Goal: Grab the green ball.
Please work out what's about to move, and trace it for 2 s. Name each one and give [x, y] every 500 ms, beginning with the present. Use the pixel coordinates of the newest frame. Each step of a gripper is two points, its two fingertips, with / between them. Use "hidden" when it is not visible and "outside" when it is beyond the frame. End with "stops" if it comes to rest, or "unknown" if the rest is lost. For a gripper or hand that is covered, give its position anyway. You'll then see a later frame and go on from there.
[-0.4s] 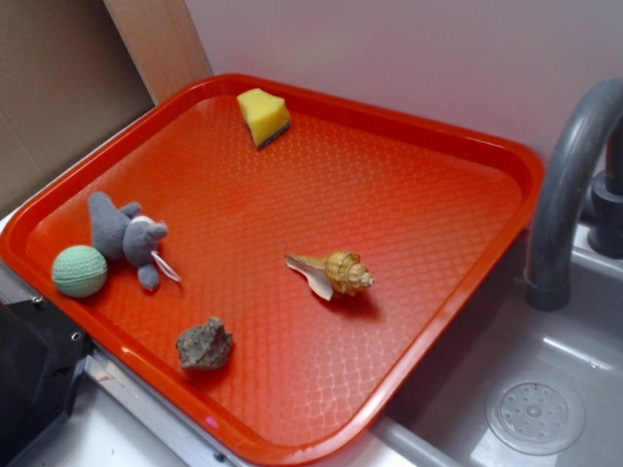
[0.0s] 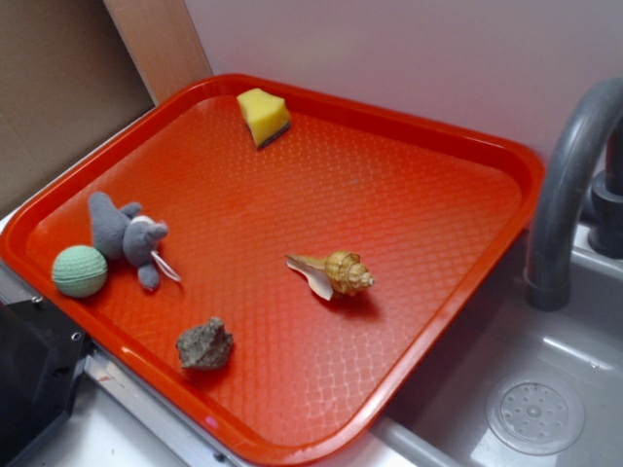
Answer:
green knitted ball: [80, 271] [80, 271] [80, 271] [79, 242] [78, 213]
gray plush toy: [127, 236] [127, 236] [127, 236] [143, 229] [159, 222]
black robot gripper: outside [103, 197]/[56, 167] [108, 287]/[62, 256] [106, 258]/[63, 231] [103, 229]/[63, 206]

